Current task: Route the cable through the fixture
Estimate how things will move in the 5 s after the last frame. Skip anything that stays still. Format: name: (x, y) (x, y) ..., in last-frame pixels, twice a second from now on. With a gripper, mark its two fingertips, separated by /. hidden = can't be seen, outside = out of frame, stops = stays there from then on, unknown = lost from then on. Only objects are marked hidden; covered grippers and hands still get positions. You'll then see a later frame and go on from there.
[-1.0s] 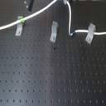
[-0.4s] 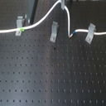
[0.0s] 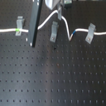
white cable: (54, 22) (54, 23) (54, 23) (54, 23) (53, 24) (53, 24) (53, 24) (53, 25) (53, 26) (53, 27) (53, 27)
robot gripper: (60, 19)/(60, 17) (56, 21)/(57, 19) (53, 21)/(53, 19) (51, 22)/(51, 19) (49, 25)/(49, 23) (48, 25)/(49, 23) (47, 28)/(47, 25) (47, 30)/(48, 27) (48, 31)/(48, 28) (47, 29)/(48, 26) (47, 27)/(47, 25)

